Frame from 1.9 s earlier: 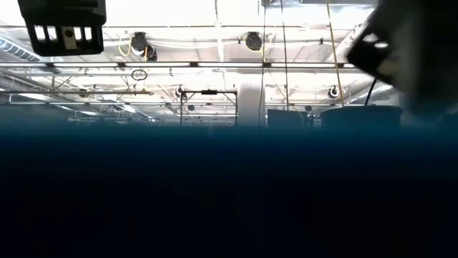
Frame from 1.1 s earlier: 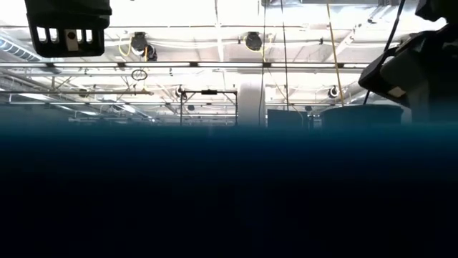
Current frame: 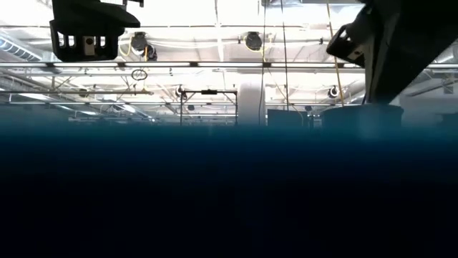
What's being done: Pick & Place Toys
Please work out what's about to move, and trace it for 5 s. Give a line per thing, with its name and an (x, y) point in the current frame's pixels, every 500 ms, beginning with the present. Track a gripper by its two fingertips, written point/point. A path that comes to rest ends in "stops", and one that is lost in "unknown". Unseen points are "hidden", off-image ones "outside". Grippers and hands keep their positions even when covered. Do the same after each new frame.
robot's left gripper: (136, 19)/outside (142, 22)/outside (146, 24)/outside (156, 31)/outside (173, 42)/outside outside outside (245, 6)/outside outside outside outside
robot's right gripper: (379, 96)/(378, 97) (413, 95)/(388, 105) (426, 147)/(397, 152) (410, 156)/(408, 156) (303, 5)/(303, 6) outside outside outside (235, 6)/(235, 7) stops

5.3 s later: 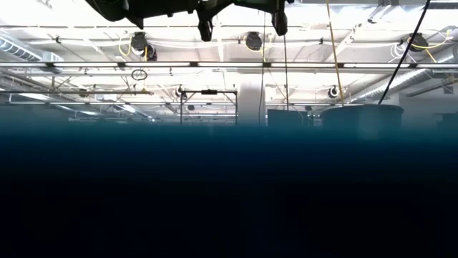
green toy block: hidden hidden (219, 1) (209, 8) (202, 21) (199, 24) (201, 21) (205, 21) (210, 21) (227, 23) (258, 57)
robot's left gripper: outside outside outside (217, 10)/outside (206, 30)/(205, 23) (203, 31)/(202, 26) (206, 29)/(204, 23) (207, 29)/(205, 22) (208, 26)/(206, 19) outside outside
robot's right gripper: outside/(235, 5) outside/(238, 4) outside outside/(247, 5) outside/(227, 15) (210, 2)/(211, 20) (210, 2)/(212, 20) (211, 12)/(211, 14) (213, 17)/(213, 17) (228, 8)/(228, 8) (254, 45)/(254, 45)

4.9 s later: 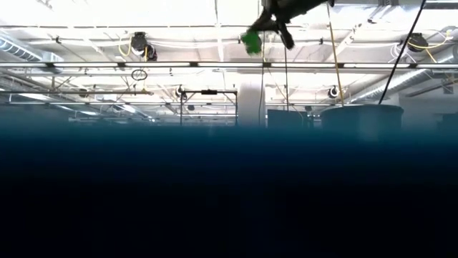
green toy block: (251, 42) (283, 115) hidden hidden hidden hidden hidden hidden hidden hidden hidden
round plastic bucket: (361, 129) (361, 129) (361, 129) (366, 129) (370, 129) stops
robot's left gripper: outside outside outside outside outside (153, 15)/outside (124, 59)/(120, 42) (124, 74)/(118, 59) (143, 75)/(127, 62) (161, 98)/(118, 92) (174, 137)/(123, 143)
robot's right gripper: (247, 31)/(247, 31) (278, 102)/(278, 102) (291, 132)/(291, 132) (300, 140)/(301, 140) (275, 100)/(281, 104) (248, 12)/(252, 24) outside/(237, 17) (244, 31)/(250, 49) (281, 32)/(283, 52) (295, 17)/(296, 40) (289, 22)/(295, 44)

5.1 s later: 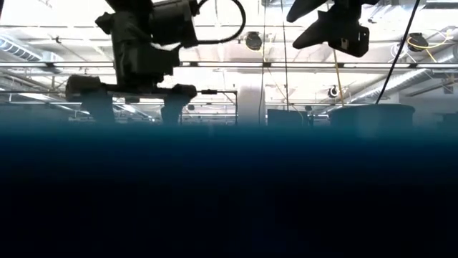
robot's left gripper: (172, 143)/(120, 148) (177, 156)/(127, 161) (187, 144)/(137, 149) (160, 144)/(99, 140) (160, 153)/(99, 151) (159, 166)/(99, 169) (161, 169)/(104, 175) (164, 168)/(108, 175) (167, 167)/(112, 175) (164, 168)/(111, 175) (160, 169)/(117, 174)
robot's right gripper: (288, 22)/(295, 44) (287, 27)/(294, 48) (287, 34)/(294, 54) (285, 37)/(292, 56) stops

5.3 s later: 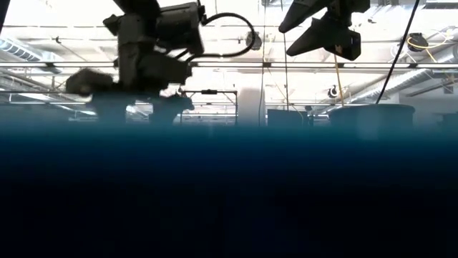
flat beige box: hidden (180, 82) (201, 42) (203, 35) (205, 32) (205, 30) (202, 18) hidden hidden hidden hidden
robot's left gripper: (156, 155)/(121, 155) (184, 91)/(163, 78) (206, 46)/(192, 41) (205, 45)/(192, 39) (212, 41)/(199, 33) (210, 42)/(198, 37) (192, 6)/outside outside outside outside outside
robot's right gripper: (282, 33)/(289, 52) (250, 7)/(260, 29) (231, 6)/(239, 25) (226, 24)/(234, 41) (224, 21)/(231, 38) (225, 25)/(228, 31) (225, 26)/(227, 32) outside outside outside outside

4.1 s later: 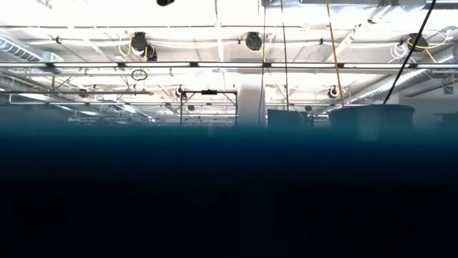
flat beige box: hidden hidden hidden hidden hidden hidden hidden hidden (137, 73) (132, 92) (138, 108)
robot's left gripper: outside outside outside outside outside outside outside (161, 8)/(162, 2) (136, 58)/(138, 54) (128, 86)/(129, 85) (134, 95)/(134, 94)
robot's right gripper: outside outside outside outside outside outside outside outside outside outside/(252, 2) outside/(253, 8)

